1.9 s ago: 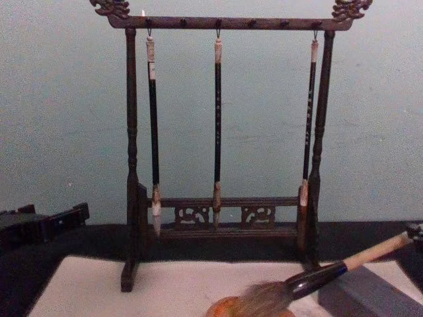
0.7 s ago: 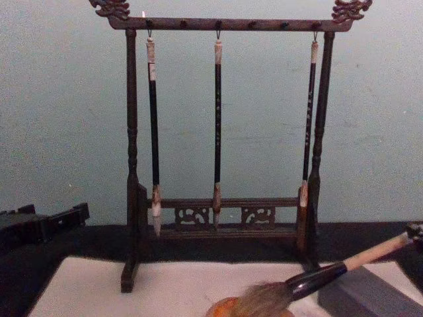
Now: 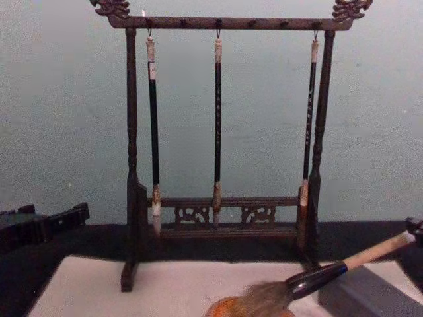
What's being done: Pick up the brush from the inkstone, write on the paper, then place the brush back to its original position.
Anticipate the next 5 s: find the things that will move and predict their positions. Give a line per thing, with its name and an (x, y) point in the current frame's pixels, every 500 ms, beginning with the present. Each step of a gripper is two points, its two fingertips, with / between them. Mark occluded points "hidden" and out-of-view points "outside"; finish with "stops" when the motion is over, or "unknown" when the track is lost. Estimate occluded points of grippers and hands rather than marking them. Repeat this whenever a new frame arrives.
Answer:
right gripper: (409, 224)/(420, 242) outside outside outside outside (412, 220)/(422, 265) (405, 219)/(416, 266) (394, 217)/(404, 266) (384, 215)/(392, 266) (381, 212)/(390, 262) (381, 213)/(391, 260)

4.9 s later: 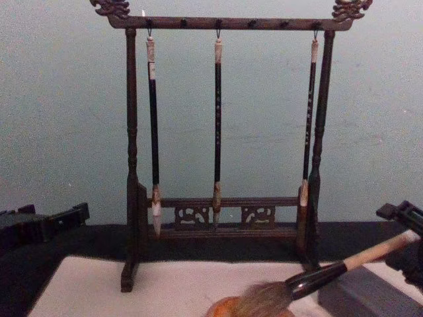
large calligraphy brush with wooden handle: (324, 275) (324, 275) (323, 272) (323, 271) (325, 268) (327, 250) (326, 236) (304, 243) (265, 261) (225, 271) (241, 284)
right gripper: (381, 211)/(391, 262) (381, 220)/(394, 256) (387, 231)/(395, 246) (387, 230)/(395, 246) (388, 229)/(397, 243) (394, 208)/(401, 223) (393, 187)/(399, 203) (357, 174)/(364, 189) (304, 175)/(312, 185) (263, 183)/(272, 192) (278, 202)/(286, 210)

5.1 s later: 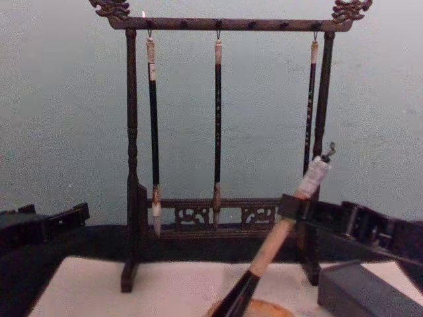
large calligraphy brush with wooden handle: (247, 286) (285, 295) (314, 282) (268, 260) (235, 289) (262, 301) (303, 306) (301, 265) (240, 276) (251, 300) (297, 297)
right gripper: (282, 205)/(291, 213) (322, 217)/(330, 225) (353, 204)/(361, 212) (314, 177)/(323, 187) (275, 208)/(284, 215) (300, 222)/(309, 229) (340, 228)/(348, 235) (344, 185)/(353, 194) (281, 190)/(290, 197) (289, 219)/(297, 225) (338, 218)/(346, 225)

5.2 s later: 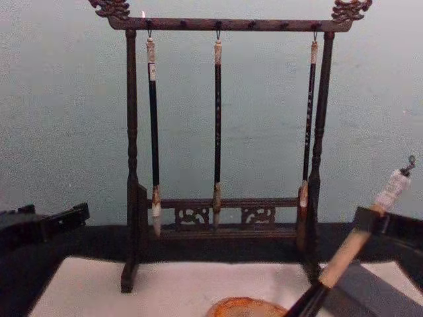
large calligraphy brush with wooden handle: (316, 296) (314, 254) (302, 218) (313, 224) (324, 244) (329, 262) (329, 272) (327, 276) stops
right gripper: (358, 218)/(366, 225) (365, 177)/(373, 188) (360, 153)/(369, 170) (372, 169)/(380, 187) (383, 196)/(391, 212) (389, 217)/(397, 232) (390, 229)/(399, 245) (391, 237)/(399, 253) (389, 236)/(400, 259) (388, 232)/(402, 265) (401, 228)/(412, 269)

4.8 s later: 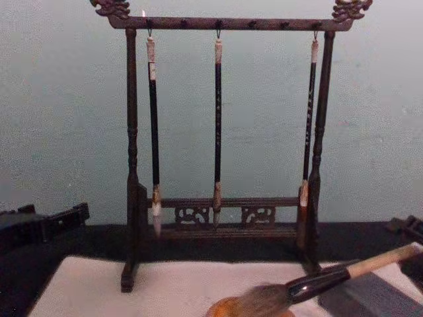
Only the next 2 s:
right gripper: (390, 226)/(405, 267) (418, 232)/(422, 271) (413, 226)/(422, 270) (392, 226)/(404, 265) (366, 232)/(378, 260)

